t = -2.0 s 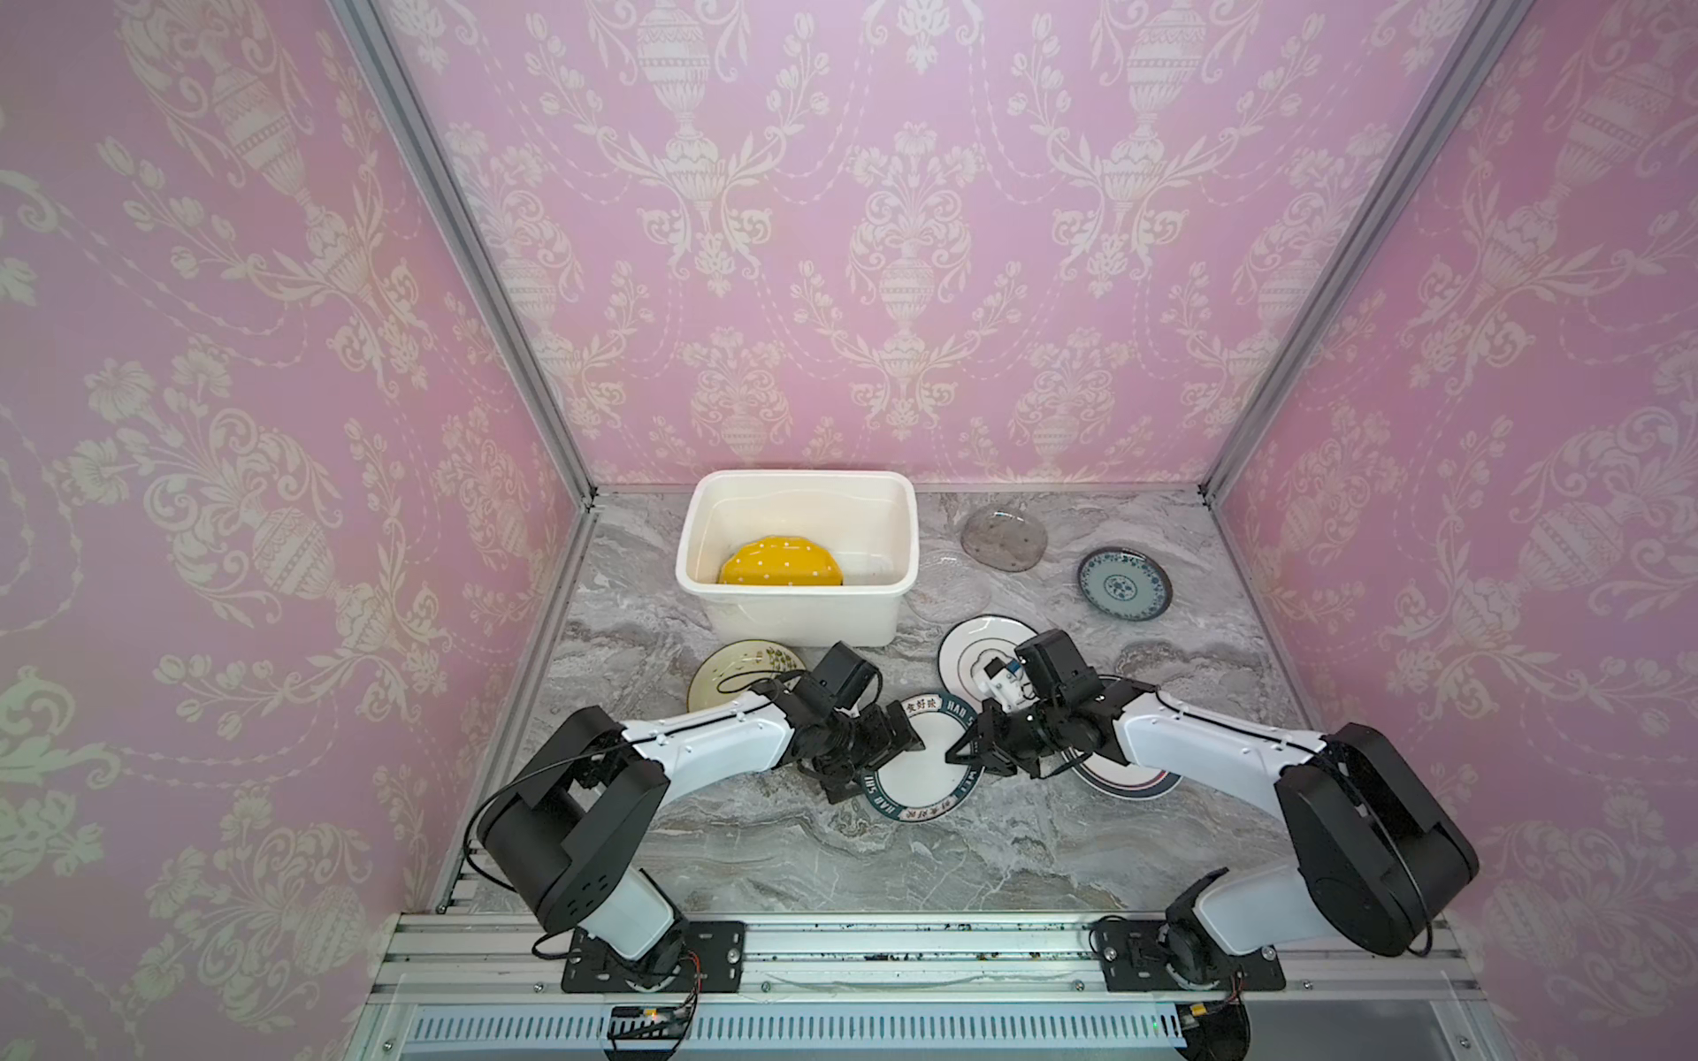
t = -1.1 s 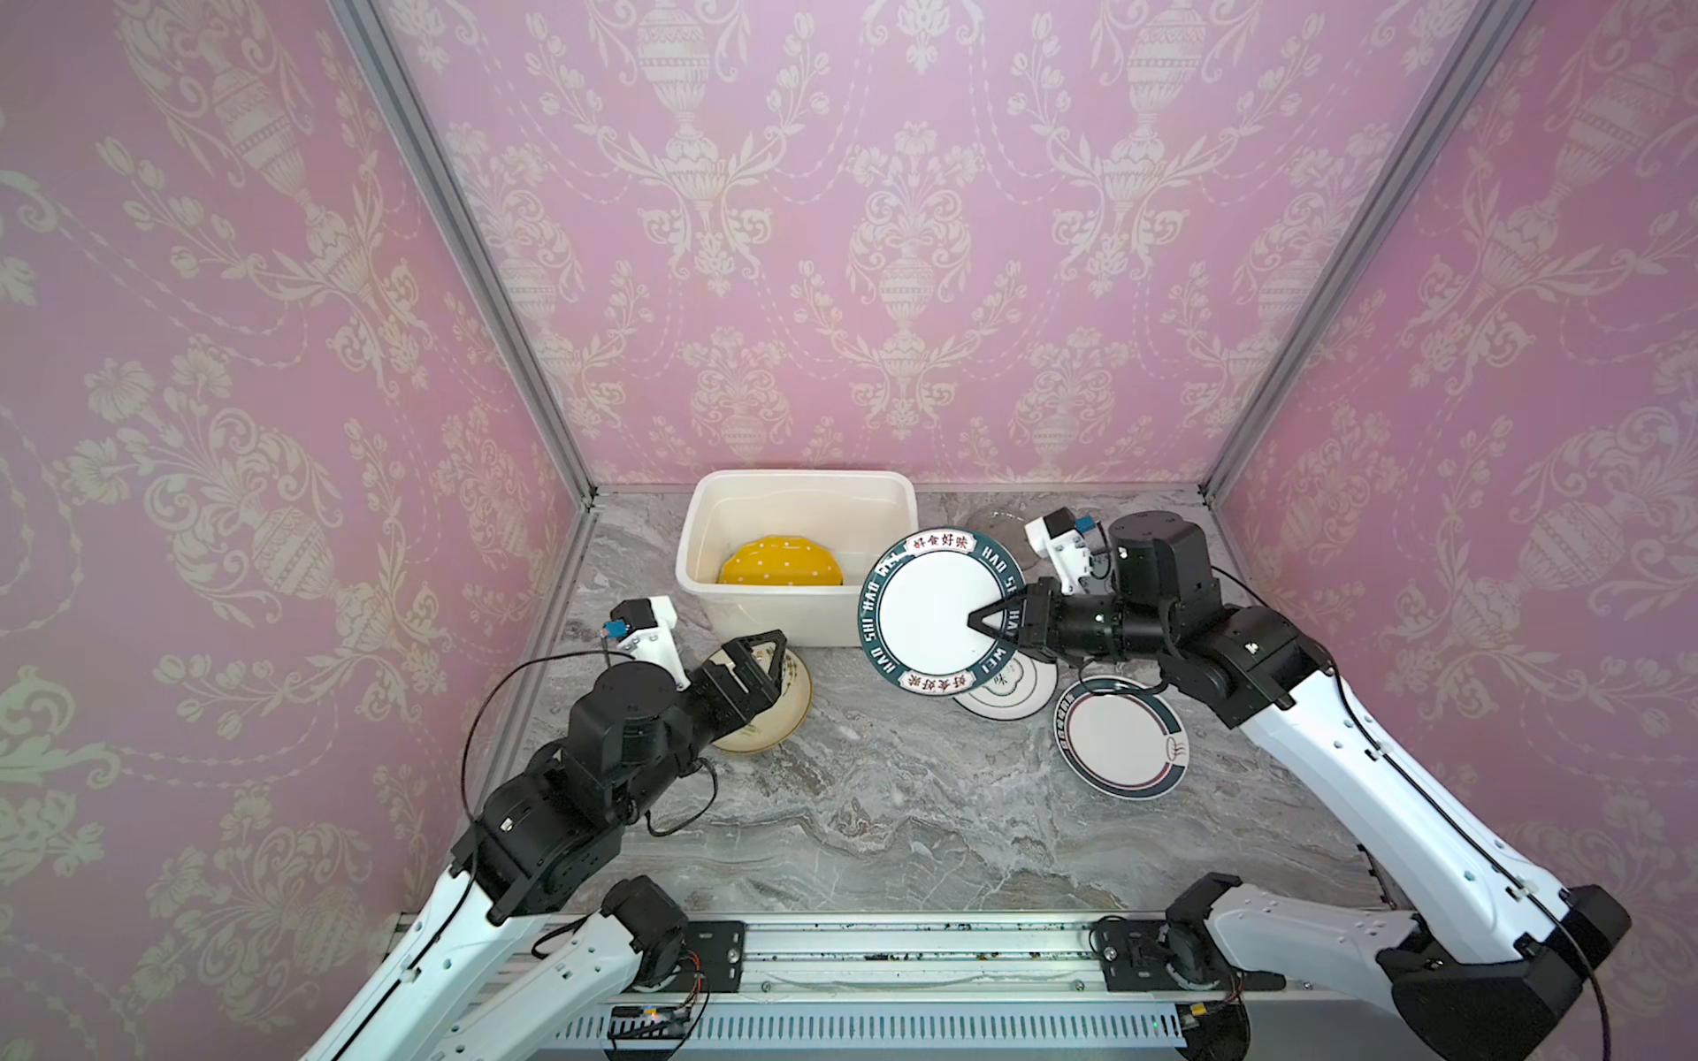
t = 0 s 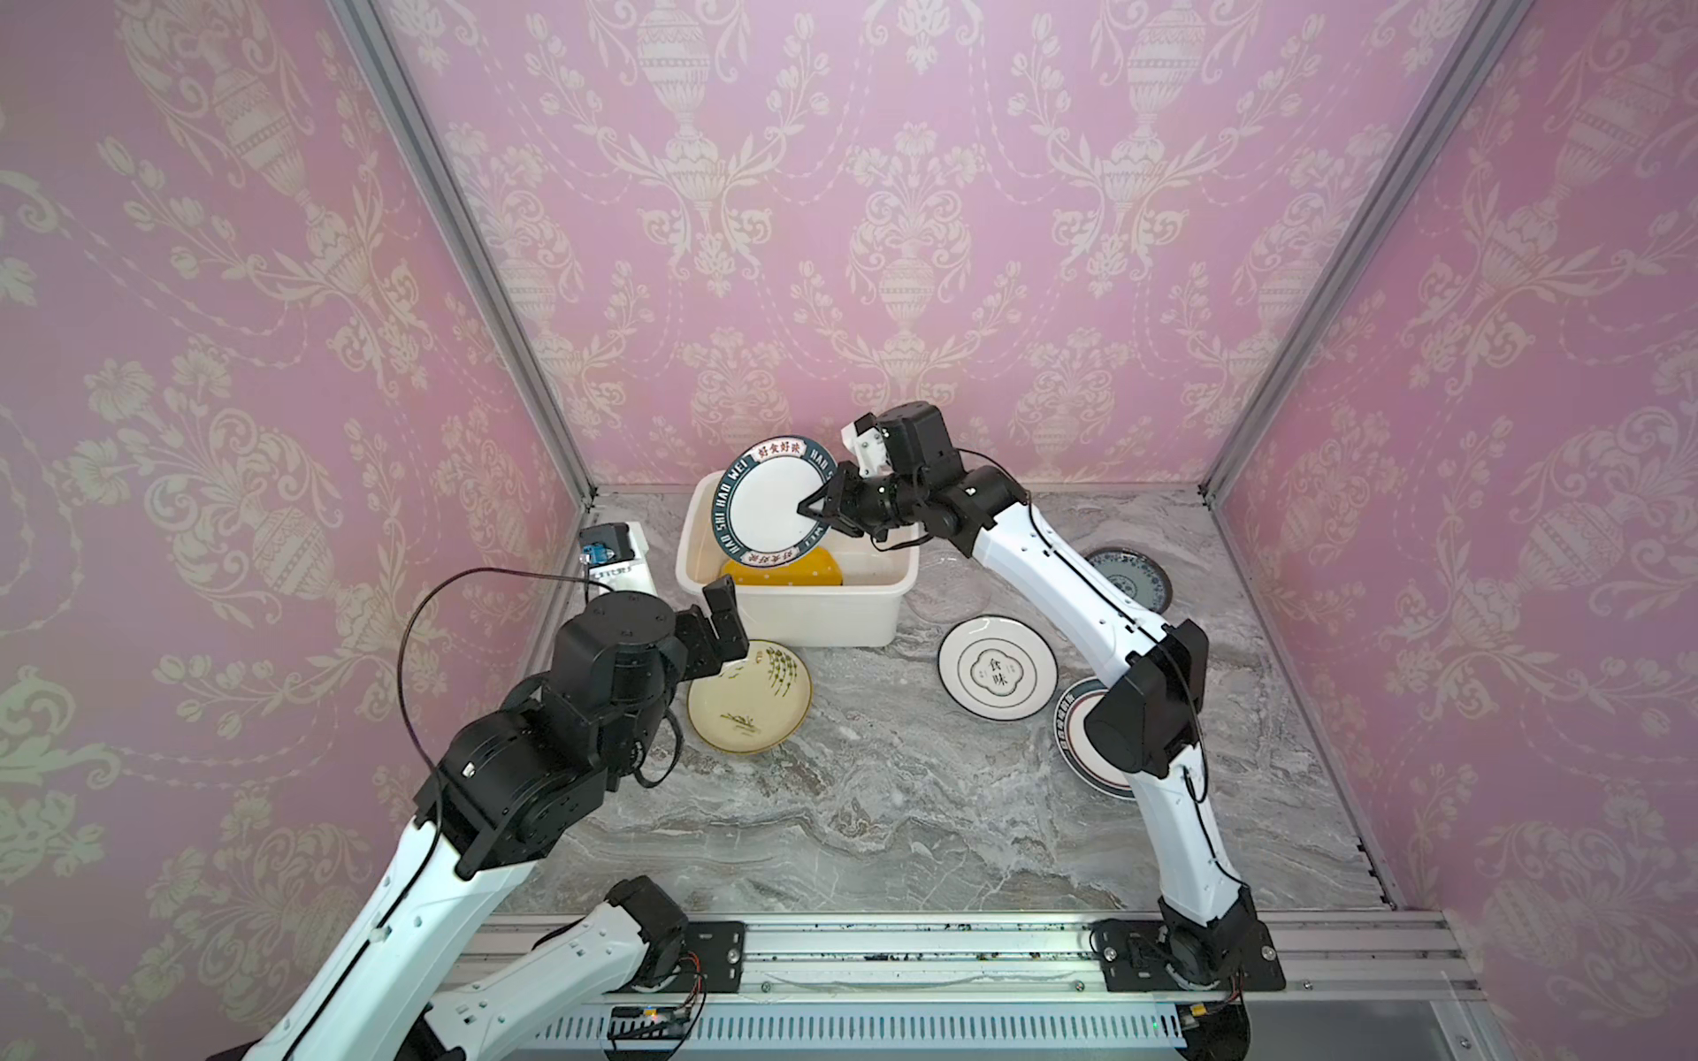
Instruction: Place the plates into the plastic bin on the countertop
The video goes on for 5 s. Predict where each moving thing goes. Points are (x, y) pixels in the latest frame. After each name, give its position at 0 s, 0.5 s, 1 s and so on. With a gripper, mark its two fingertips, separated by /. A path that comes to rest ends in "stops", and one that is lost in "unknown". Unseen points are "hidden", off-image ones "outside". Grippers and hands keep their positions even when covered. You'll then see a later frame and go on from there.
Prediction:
white plate with green lettered rim: (777, 501) (785, 528) (788, 554) (799, 564) (797, 573) (790, 578) (784, 578) stops
robot's left gripper: (641, 600)/(731, 582) (675, 592)/(761, 576) (687, 594)/(771, 577) (686, 599)/(769, 581) (679, 605)/(760, 585) (675, 612)/(756, 589) (676, 615)/(754, 590) (671, 619)/(750, 593) (664, 620)/(743, 593) (656, 609)/(736, 582) (635, 611)/(713, 590)
robot's right gripper: (801, 506)/(806, 508) (806, 532)/(810, 534) (802, 566)/(806, 568) (801, 571)/(810, 575) (804, 578)/(830, 587) (796, 592)/(834, 597) (782, 600)/(834, 595) (782, 599)/(832, 591) (771, 584)/(822, 576) (770, 555)/(822, 546) (859, 566)/(918, 553)

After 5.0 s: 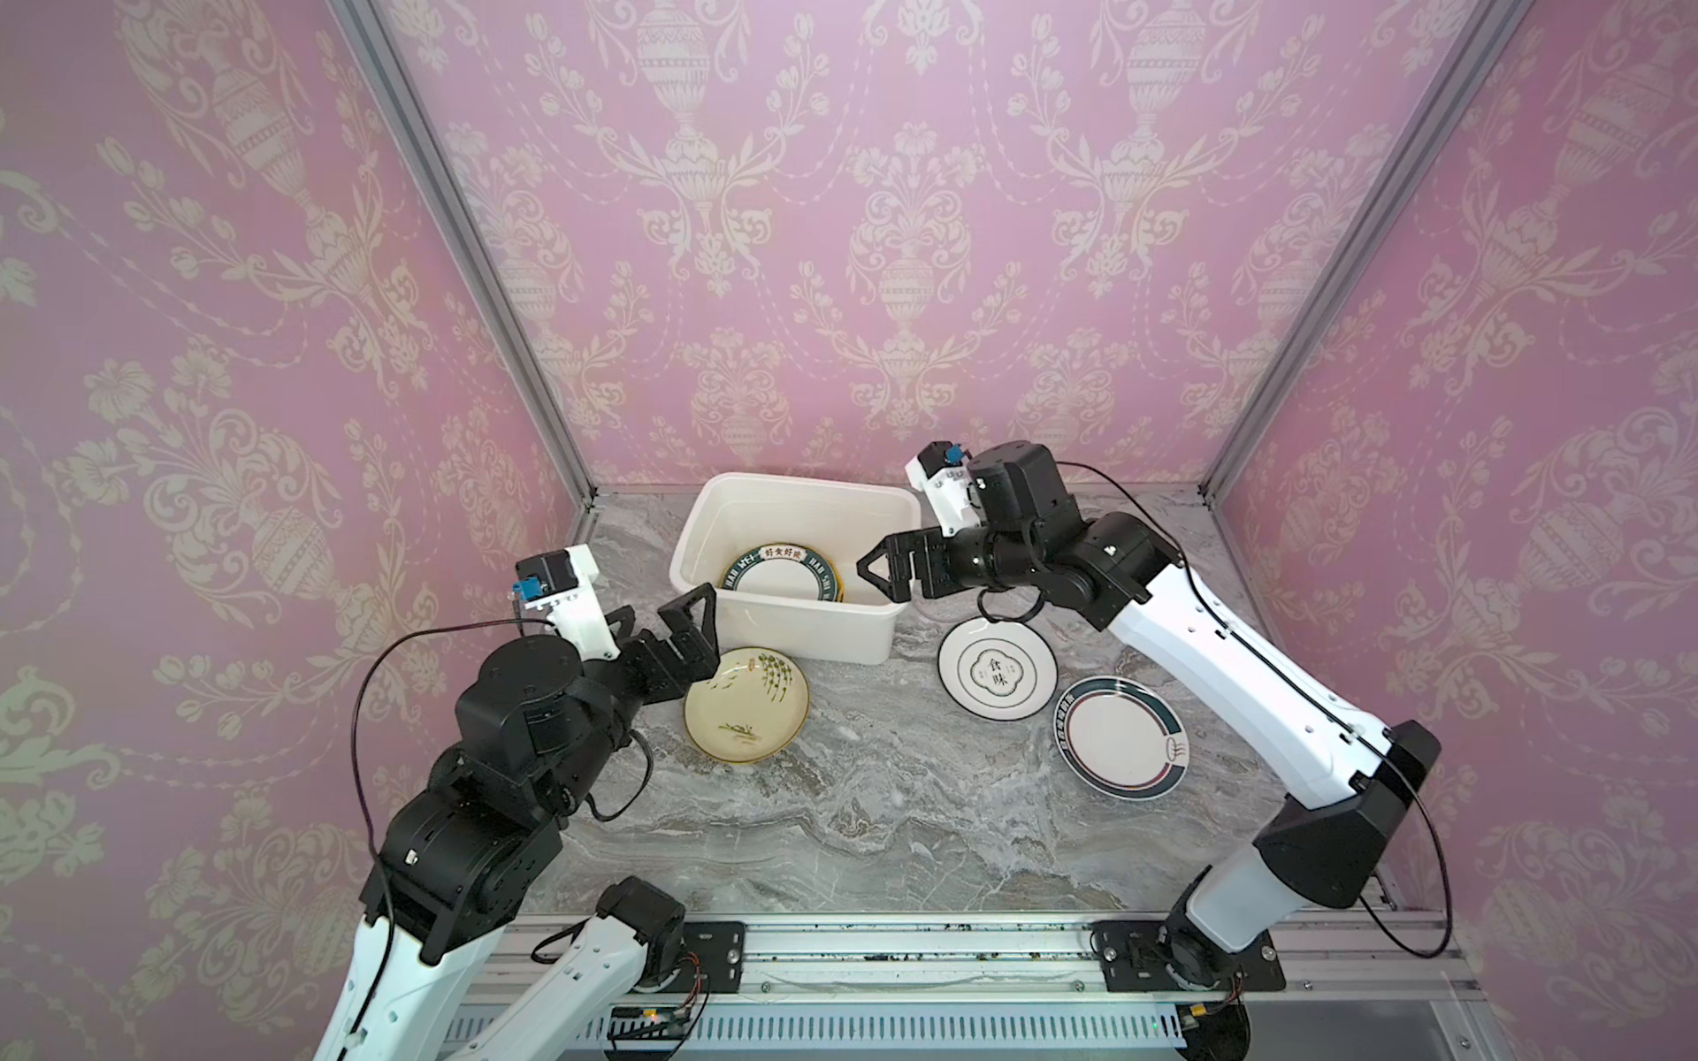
white plate with green and red rings: (1120, 737) (1120, 737) (1120, 737) (1120, 737) (1120, 737) (1120, 737) (1120, 737) (1117, 745) (1125, 761) (1142, 747) (1068, 600)
robot's left gripper: (635, 611)/(713, 590) (759, 636)/(824, 615) (899, 691)/(964, 666) (994, 737)/(1050, 711) (1036, 756)/(1086, 729) (1059, 761)/(1097, 739) (1065, 764)/(1093, 748) (1073, 764)/(1090, 754) (1086, 765)/(1091, 763) (1095, 753)/(1100, 752) (1053, 622)/(1059, 622)
robot's right gripper: (859, 566)/(919, 553) (1007, 594)/(1071, 609) (1118, 609)/(1180, 654) (1131, 632)/(1189, 677) (1125, 632)/(1178, 676) (1126, 660)/(1180, 704) (1122, 679)/(1177, 722) (1122, 686)/(1176, 729) (1122, 699)/(1174, 743) (1156, 590)/(1208, 643) (1166, 489)/(1194, 533)

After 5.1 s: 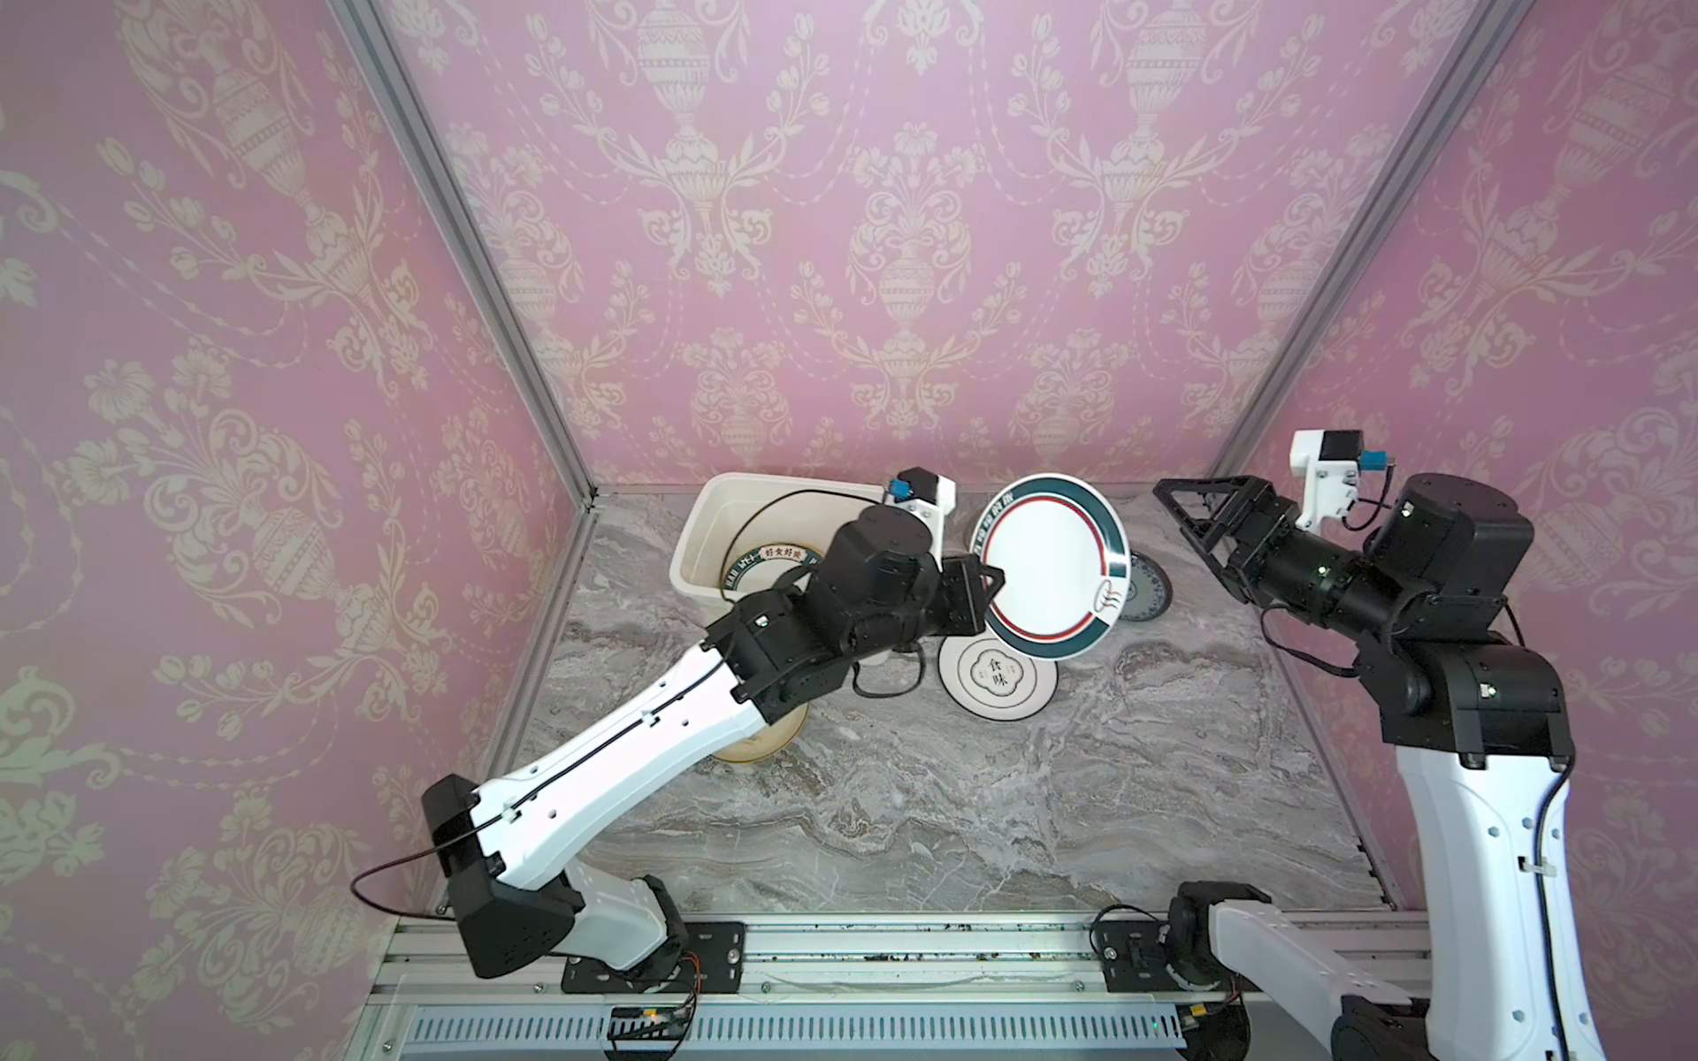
white plate with green and red rings: (1048, 565) (931, 544) (932, 563) (924, 559) (897, 553) (857, 543) (809, 514) (775, 510) (780, 547) (791, 565) (795, 572)
robot's left gripper: (999, 579)/(1005, 579) (878, 561)/(881, 558) (880, 580)/(881, 576) (876, 584)/(878, 580) (859, 590)/(863, 581) (760, 589)/(788, 565) (659, 599)/(719, 568) (671, 593)/(737, 559) (680, 586)/(749, 553) (691, 585)/(761, 554) (694, 585)/(764, 554)
robot's right gripper: (1158, 484)/(1182, 523) (1014, 543)/(1038, 557) (975, 558)/(989, 563) (962, 558)/(967, 561) (936, 546)/(939, 549) (908, 535)/(911, 537) (840, 502)/(843, 505) (804, 510)/(807, 512) (803, 543)/(806, 546) (809, 560)/(812, 562) (806, 567)/(824, 578)

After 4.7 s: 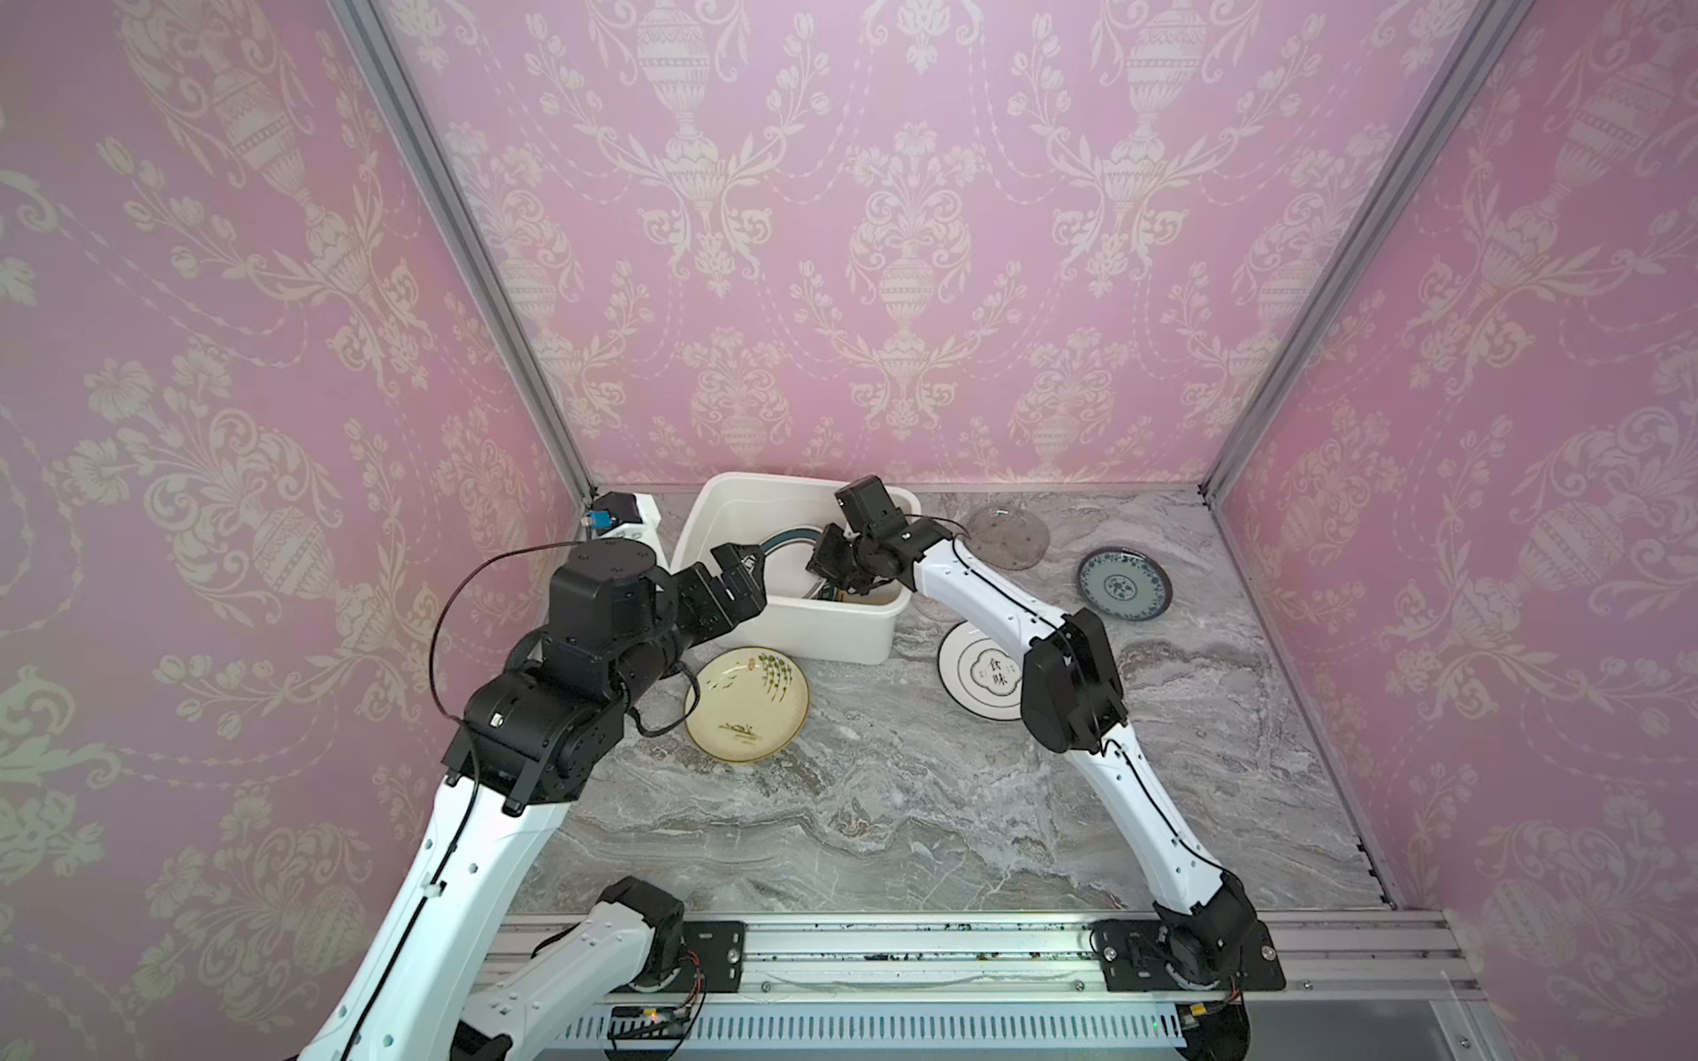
robot's left gripper: (691, 585)/(761, 554) (695, 585)/(765, 554) (696, 585)/(766, 554) (697, 589)/(767, 558) (700, 592)/(771, 560) (700, 593)/(771, 562) (688, 596)/(759, 566) (749, 575)/(819, 558) (873, 627)/(939, 605) (929, 671)/(988, 632) (949, 703)/(1007, 667)
robot's right gripper: (807, 564)/(814, 569) (805, 569)/(831, 584) (799, 569)/(849, 590) (811, 574)/(865, 592) (793, 567)/(842, 588) (791, 565)/(840, 586) (798, 530)/(852, 547) (851, 520)/(906, 538) (997, 570)/(1044, 606) (1026, 585)/(1064, 631) (1017, 583)/(1052, 629)

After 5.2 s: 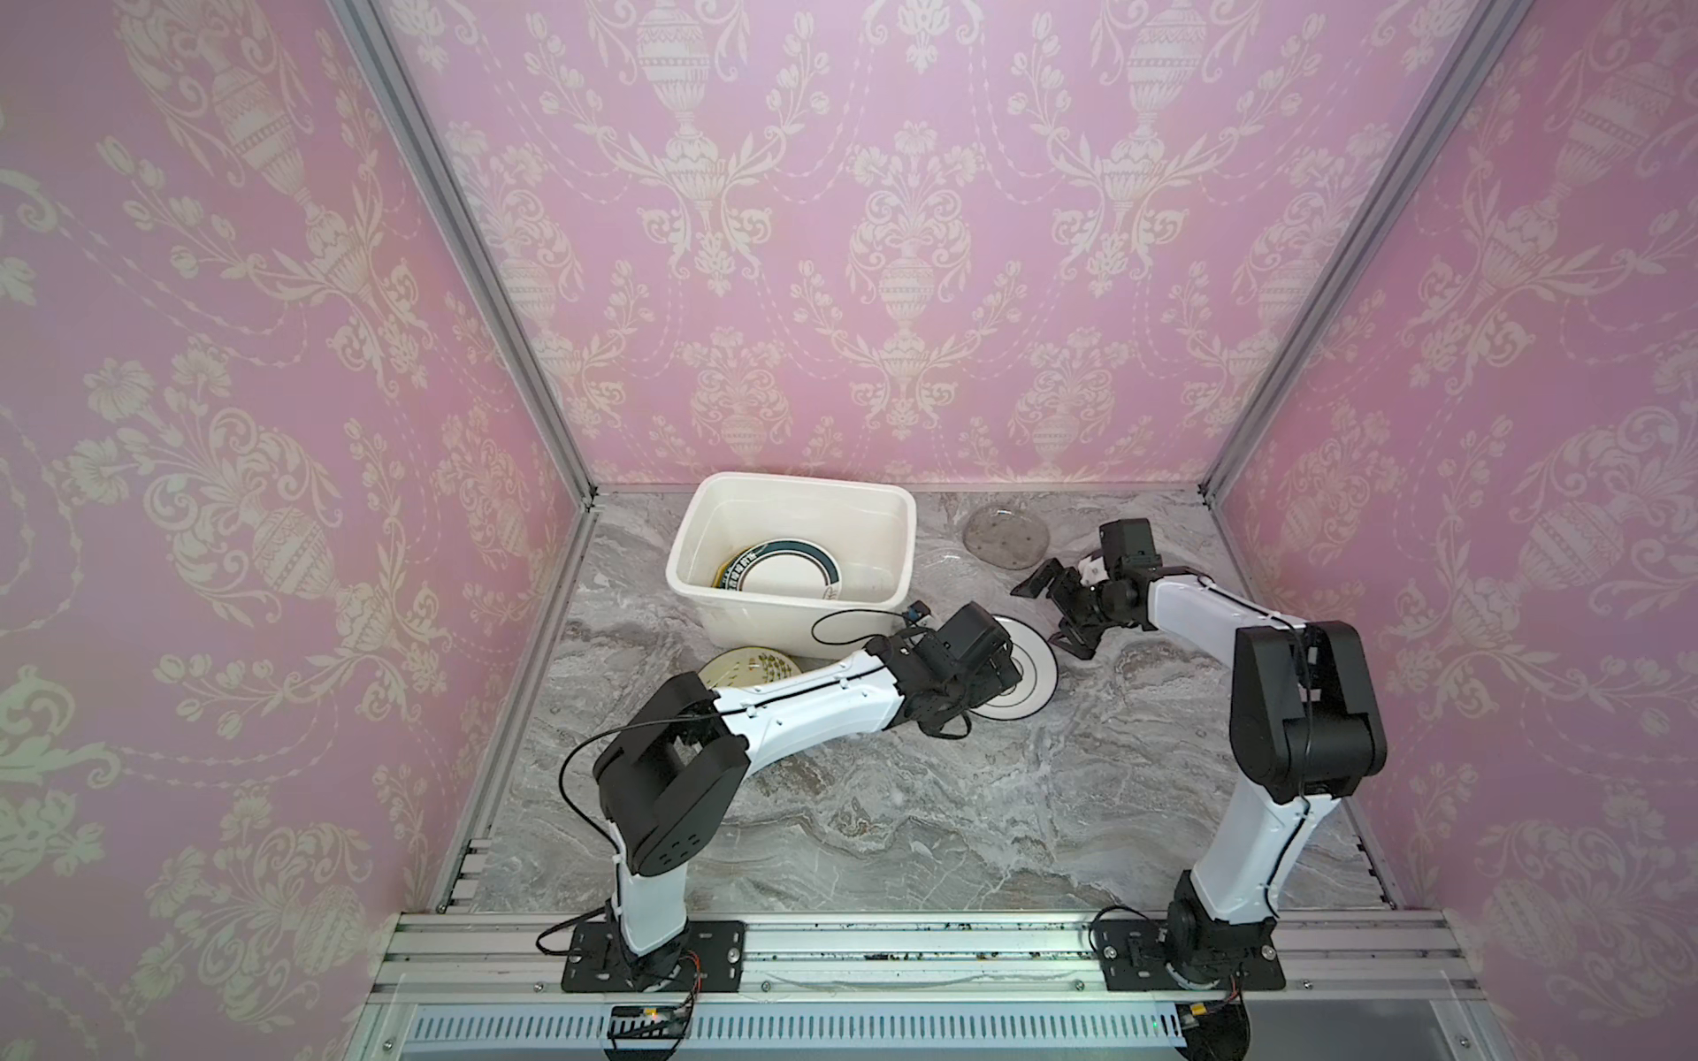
white plate with thin dark rim: (998, 666) (998, 666) (998, 666) (998, 668) (1003, 676) (1009, 682) (1011, 676) (1011, 679) (1040, 615) (941, 553) (936, 557)
robot's left gripper: (950, 705)/(1007, 668) (950, 703)/(1007, 670) (937, 699)/(990, 667) (951, 701)/(993, 675) (954, 700)/(981, 683) (956, 701)/(975, 690) (976, 686)/(987, 678) (987, 683)/(992, 680) (1007, 616)/(1014, 613) (879, 529)/(884, 526) (902, 557)/(905, 552)
robot's right gripper: (1014, 592)/(1049, 637) (1009, 595)/(1045, 639) (1005, 590)/(1041, 632) (1004, 600)/(1038, 638) (1018, 627)/(1051, 658) (1024, 653)/(1059, 679) (1023, 660)/(1057, 684) (1022, 675)/(1062, 702) (1052, 552)/(1091, 585) (1060, 478)/(1075, 507) (985, 524)/(993, 543)

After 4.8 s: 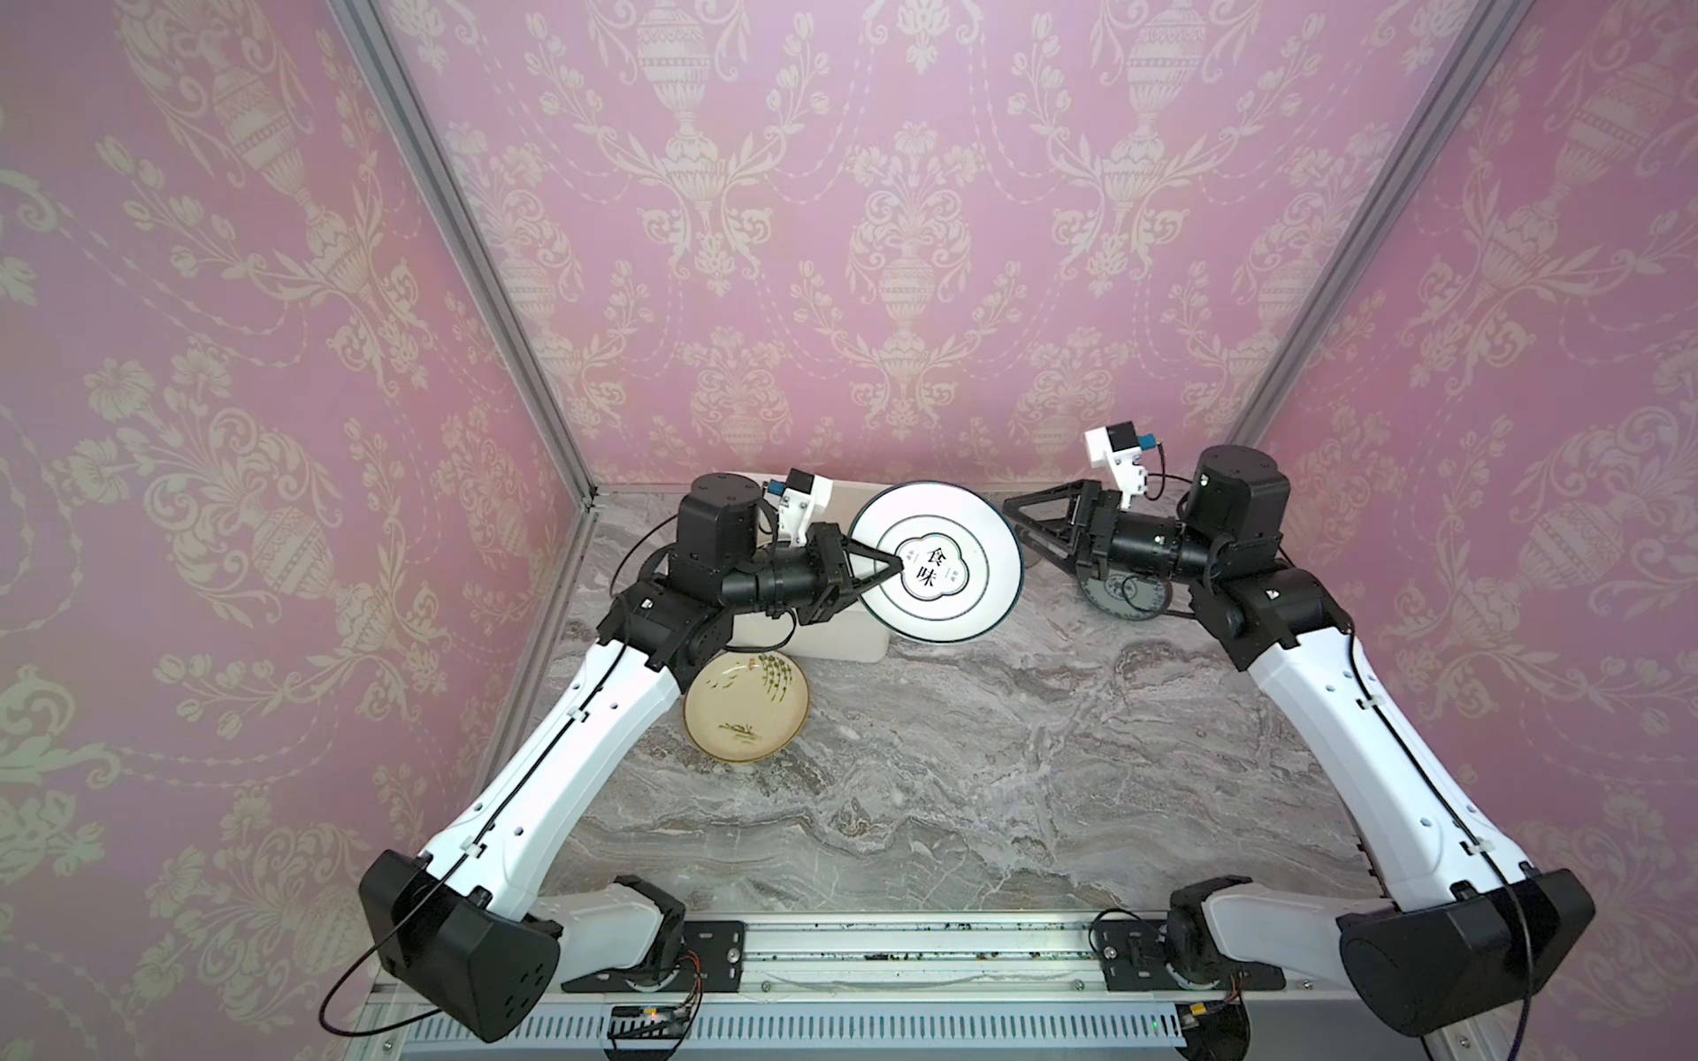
white plate with thin dark rim: (934, 562) (939, 550) (936, 542) (928, 530) (912, 513) (839, 500) (785, 524) (761, 554) (761, 557) (769, 560) (786, 567)
robot's left gripper: (896, 568)/(900, 564) (904, 551)/(906, 546) (902, 551)/(904, 546) (900, 565)/(913, 545) (764, 562)/(813, 536) (667, 588)/(737, 555) (638, 613)/(714, 582) (637, 617)/(715, 587) (645, 616)/(723, 587) stops
robot's right gripper: (1005, 505)/(1014, 530) (973, 532)/(976, 545) (958, 521)/(958, 525) (949, 517)/(950, 521) (953, 491)/(955, 495) (867, 487)/(871, 491) (799, 513)/(802, 517) (780, 542)/(783, 546) (778, 546)/(782, 549) (785, 549)/(789, 552) (793, 556)/(800, 560)

